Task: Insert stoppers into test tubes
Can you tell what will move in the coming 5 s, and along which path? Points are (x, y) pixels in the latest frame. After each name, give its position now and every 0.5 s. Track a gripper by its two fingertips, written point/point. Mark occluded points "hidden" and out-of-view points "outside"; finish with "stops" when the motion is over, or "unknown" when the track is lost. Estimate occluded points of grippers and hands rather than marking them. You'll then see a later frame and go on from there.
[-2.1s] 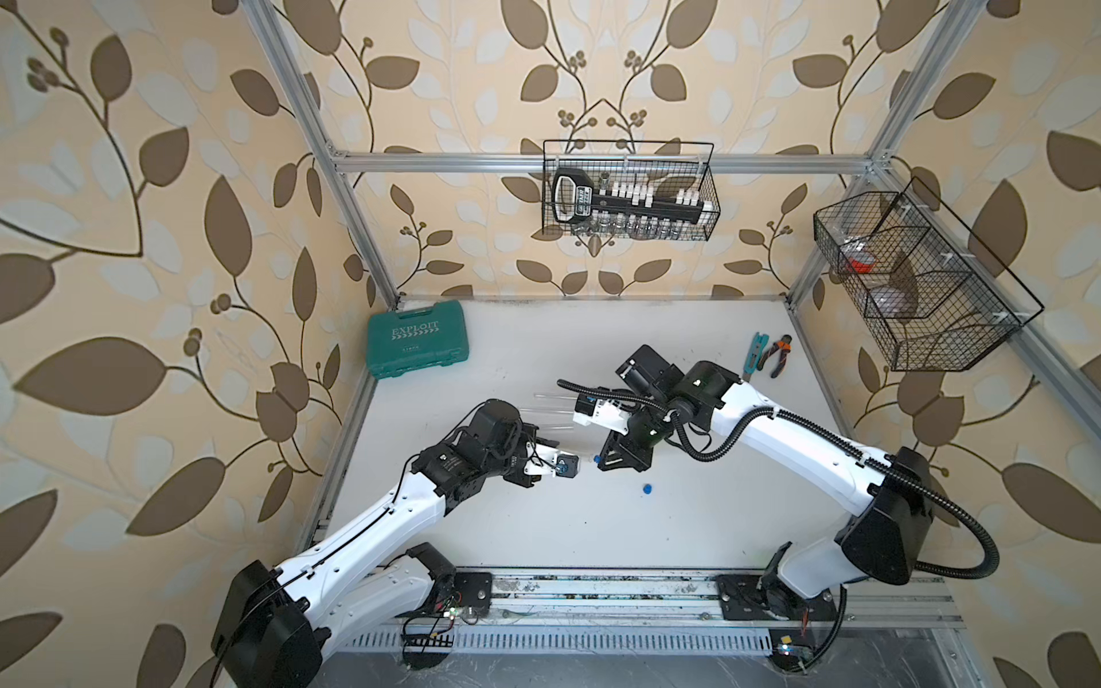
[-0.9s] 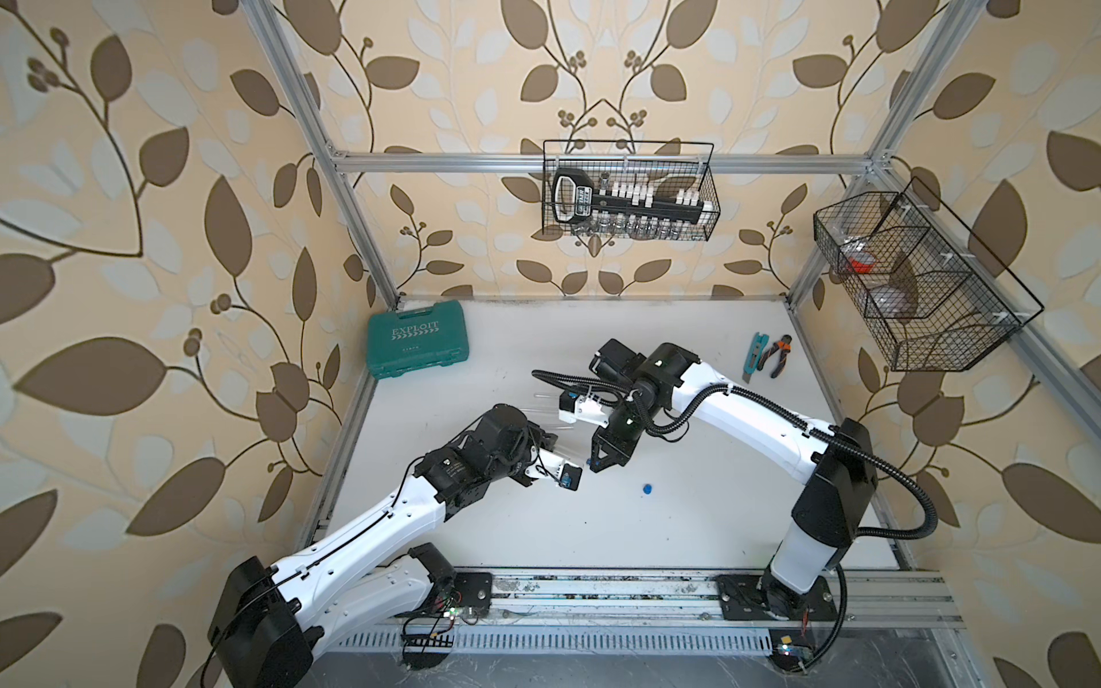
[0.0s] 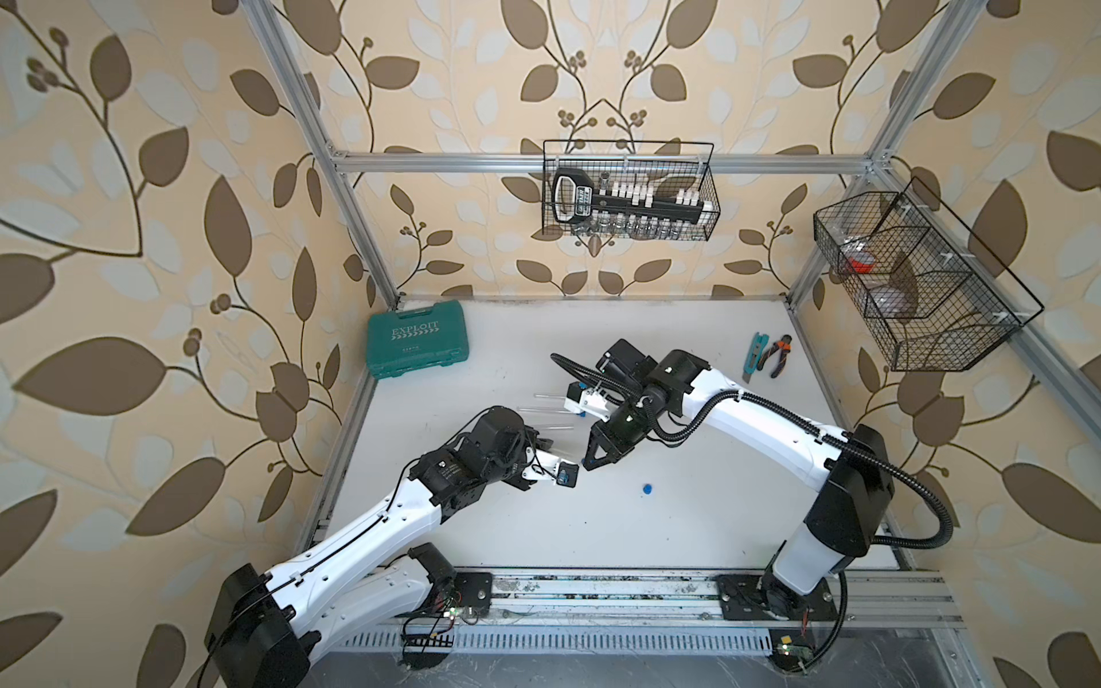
clear test tube: (544, 454) (544, 454) (578, 485) (588, 441) (592, 421) (592, 420) (592, 420) (593, 422) (594, 427) (594, 432) (588, 423)
blue stopper: (583, 461) (583, 461) (616, 502) (606, 424) (601, 389) (600, 387) (600, 387) (603, 389) (605, 396) (606, 401) (606, 390)
robot's left gripper: (552, 446)/(551, 451) (552, 446)/(551, 452) (589, 473)/(587, 478) (603, 427)/(606, 433) (601, 412)/(604, 417) stops
robot's right gripper: (584, 464)/(586, 463) (582, 463)/(586, 462) (567, 387)/(581, 380) (630, 353)/(637, 369) (610, 370)/(614, 388) (601, 380)/(605, 393) (601, 382)/(603, 392) (603, 384)/(605, 391) (606, 392)/(607, 397) (606, 397)/(608, 401) (605, 381)/(607, 392)

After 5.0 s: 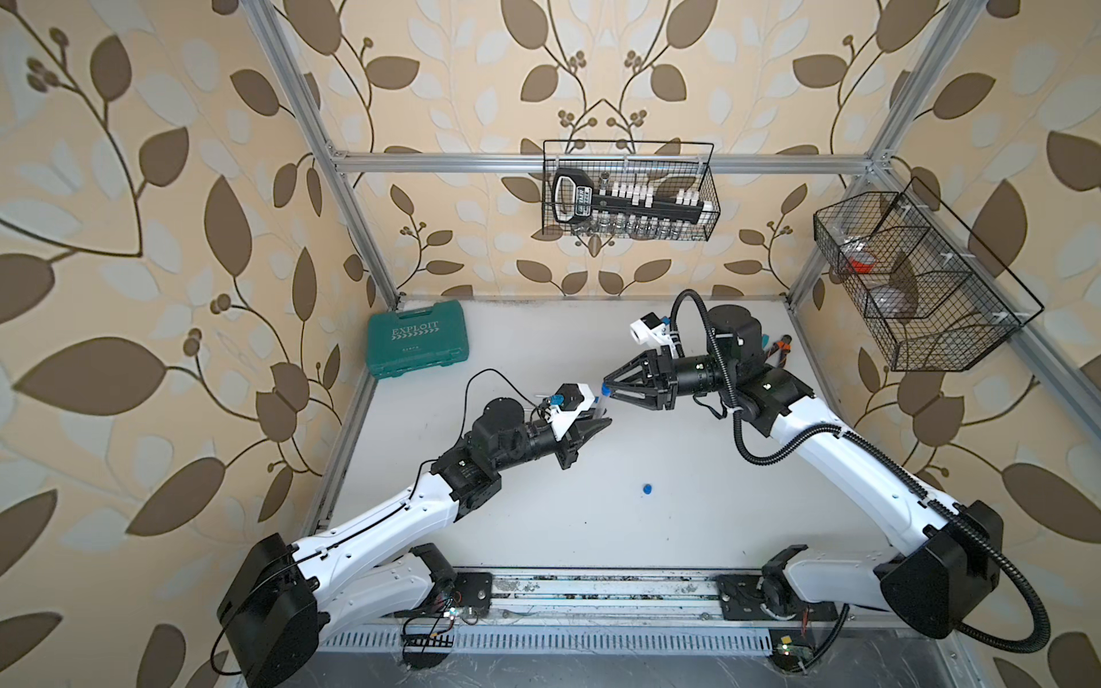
clear test tube: (588, 423) (587, 447) (556, 428) (543, 415) (508, 396) (485, 402) stops
blue stopper: (606, 390) (621, 427) (595, 423) (577, 407) (535, 377) (506, 377) (504, 379) (502, 382) hidden hidden hidden
robot's left gripper: (606, 413)/(609, 418) (598, 446)/(600, 451) (559, 431)/(558, 436) (547, 420)/(547, 424) (496, 395)/(499, 398) (484, 409)/(488, 411) (480, 410)/(487, 414) (478, 405)/(488, 410) (499, 394)/(506, 407) (527, 417)/(526, 430) (525, 421)/(524, 434)
robot's right gripper: (605, 381)/(607, 392) (633, 351)/(635, 368) (673, 393)/(688, 406) (678, 394)/(694, 407) (678, 397)/(694, 409) (678, 396)/(693, 409) (677, 399)/(693, 411) (677, 399)/(693, 411) stops

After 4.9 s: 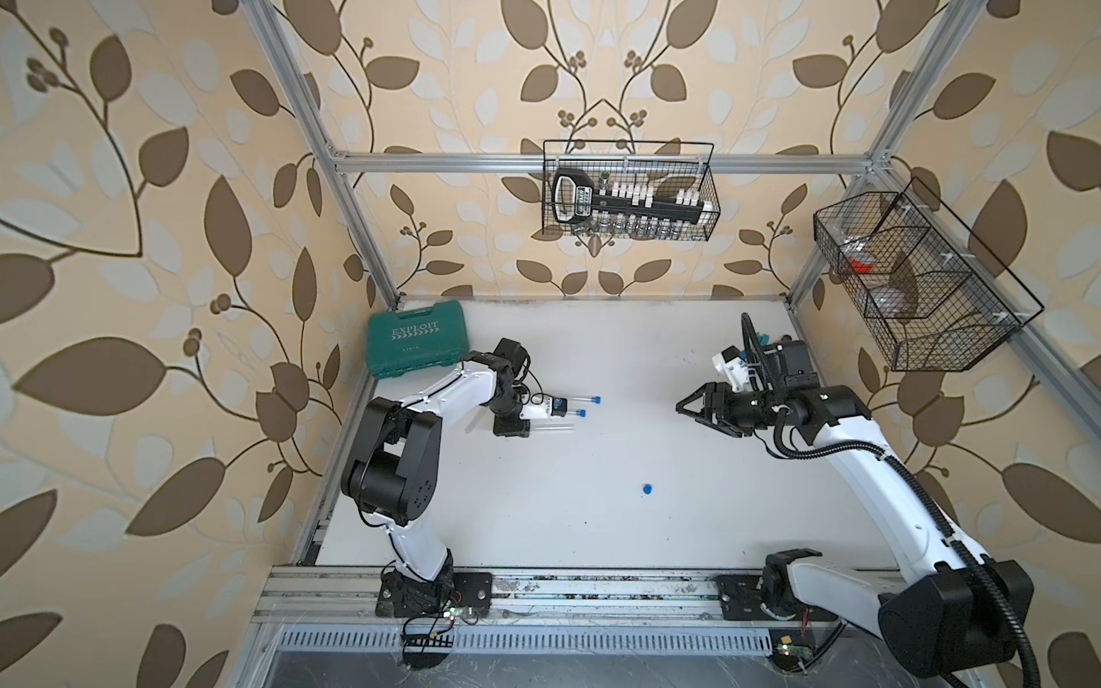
clear test tube: (540, 428) (540, 428) (540, 428) (540, 428) (540, 428) (542, 424) (557, 411) (561, 414) stops
robot's left gripper: (525, 422)/(524, 435) (529, 424)/(527, 436) (530, 424)/(529, 434) (531, 427)/(530, 434) (531, 428)/(530, 433) (535, 427)/(535, 431) (556, 410)/(556, 415) (576, 415)/(577, 419) stops
robot's right gripper: (678, 407)/(695, 417) (678, 407)/(695, 418) (677, 409)/(695, 419) (677, 410)/(694, 420) (677, 411)/(693, 421) (676, 414)/(693, 424) (640, 420)/(657, 430) (610, 405)/(624, 413) (605, 404)/(615, 410) (605, 405)/(610, 408) (604, 406)/(606, 408)

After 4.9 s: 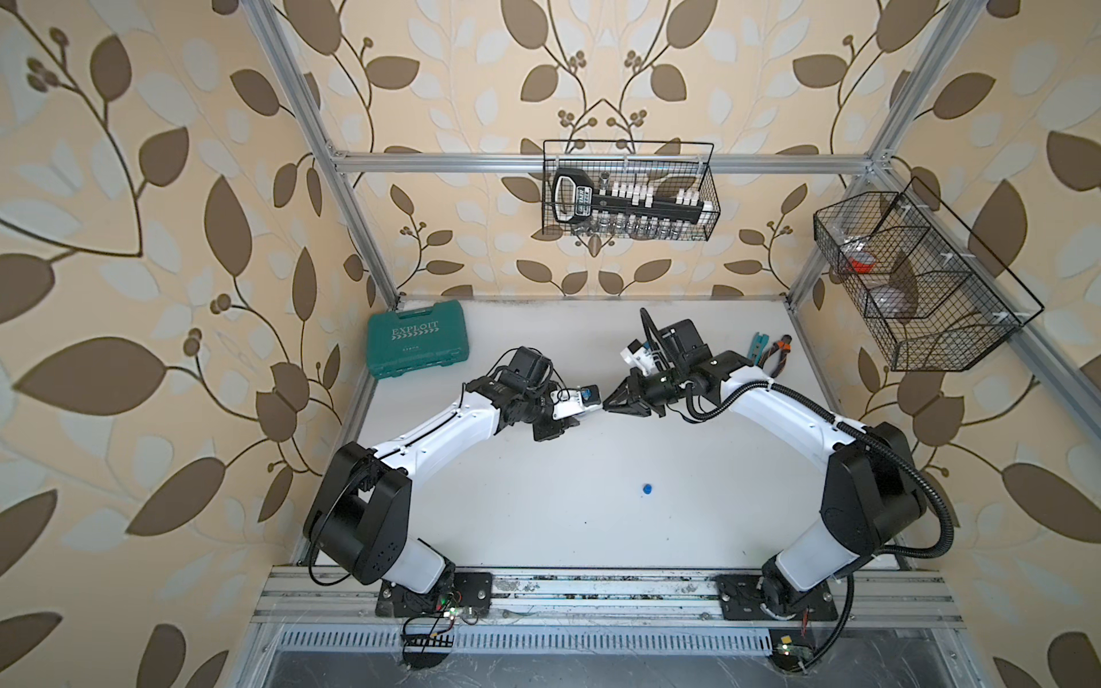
clear test tube: (566, 418) (563, 421) (563, 420) (560, 420) (555, 420) (550, 420) (548, 422) (547, 423) (542, 425) stops
blue stopper: (647, 488) (647, 488) (647, 488) hidden hidden hidden hidden hidden hidden (638, 466) hidden
robot's left gripper: (576, 415)/(577, 423) (574, 412)/(576, 425) (576, 414)/(577, 423) (576, 415)/(577, 420) (565, 411)/(568, 416) (558, 410)/(562, 414) (556, 413)/(560, 417) (553, 413)/(557, 417) (539, 415)/(543, 419) stops
robot's right gripper: (604, 406)/(607, 408) (602, 406)/(604, 407) (599, 402)/(601, 404) (599, 396)/(607, 403) (640, 439)/(658, 443) (643, 492)/(663, 490) (644, 492)/(654, 490) (662, 482)/(666, 481) (654, 456)/(663, 452) (633, 457)/(646, 453) (638, 467)/(647, 465)

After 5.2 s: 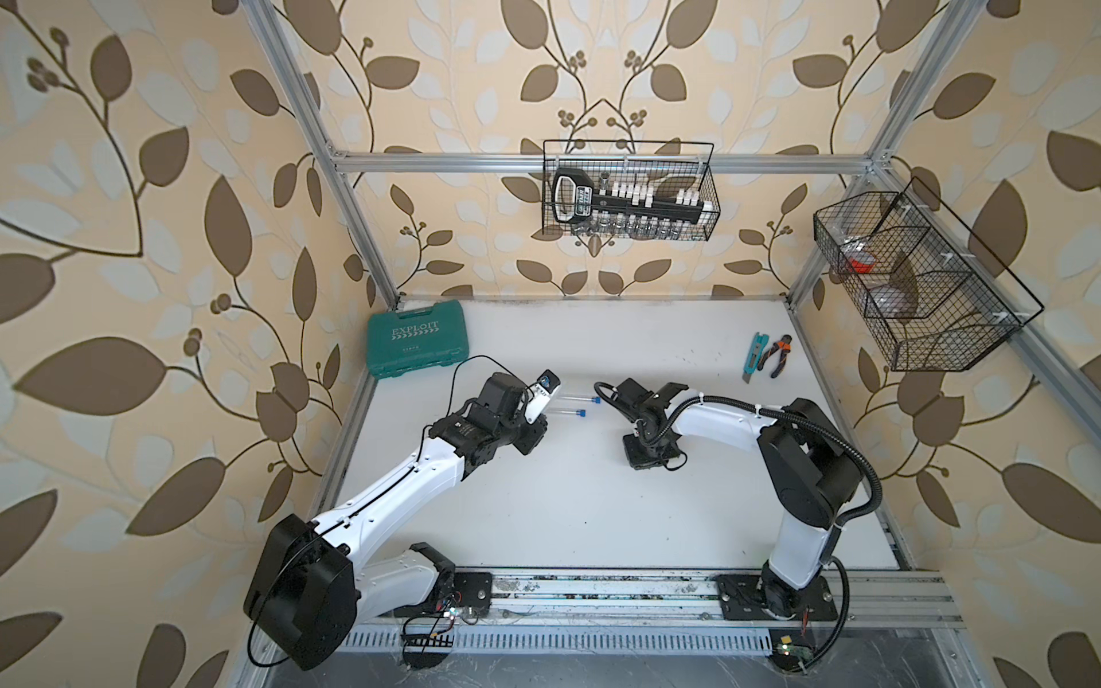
robot's left gripper: (538, 414)/(542, 418) (531, 412)/(535, 415) (522, 407)/(526, 411) (520, 412)/(524, 416) (524, 422)/(528, 426) stops
robot's right gripper: (642, 466)/(648, 464) (665, 445)/(670, 442) (623, 448)/(635, 442) (629, 434)/(641, 427) (637, 437)/(640, 417) (633, 462)/(632, 443) (629, 460)/(628, 446) stops

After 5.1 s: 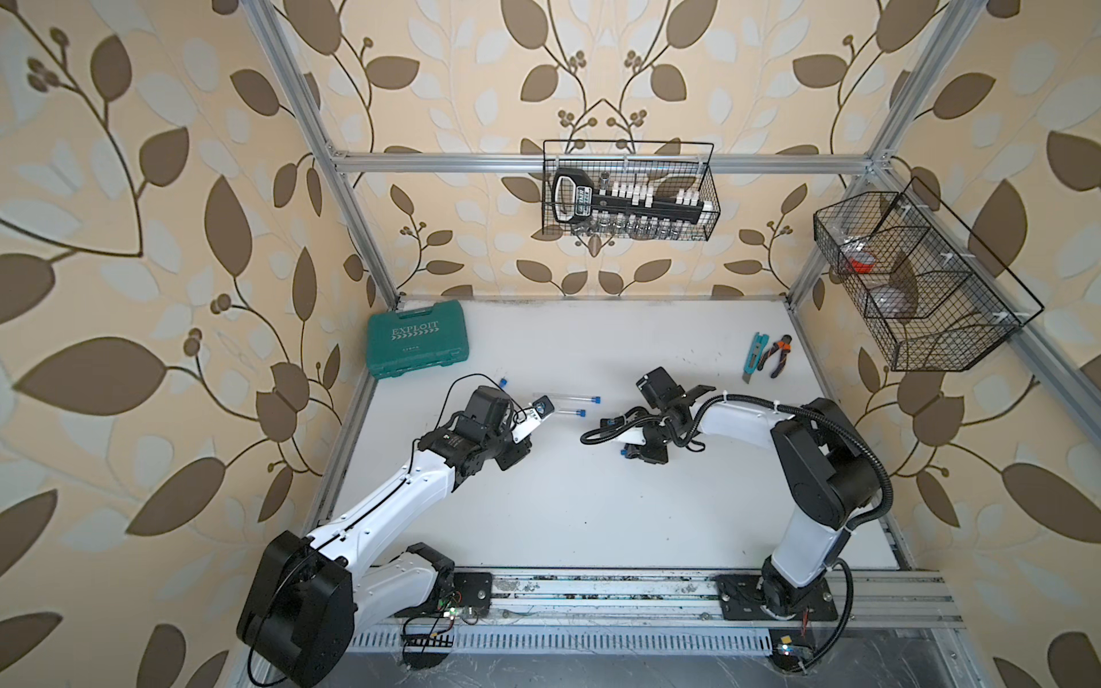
clear test tube: (525, 442) (526, 445) (532, 458) (544, 455) (549, 454) (550, 453) (552, 452) (553, 452) (548, 461) stops
blue stopper: (626, 454) (626, 442) (633, 449) (617, 459) (607, 456) (604, 457) (601, 458) (598, 458) stops
robot's left gripper: (523, 429)/(526, 434) (529, 434)/(531, 439) (543, 442)/(544, 448) (559, 439)/(558, 445) (560, 437)/(559, 443) (560, 437)/(559, 443) (560, 439)/(559, 445) (557, 435)/(556, 441) (552, 447)/(551, 453) (555, 456)/(554, 462) (554, 461)/(553, 467)
robot's right gripper: (628, 457)/(628, 451) (628, 446)/(628, 442) (636, 454)/(636, 451) (621, 470)/(621, 467) (611, 461)/(612, 459) (607, 463)/(608, 461) (605, 464)/(605, 461) (601, 461)/(602, 459) (596, 461)/(597, 459) stops

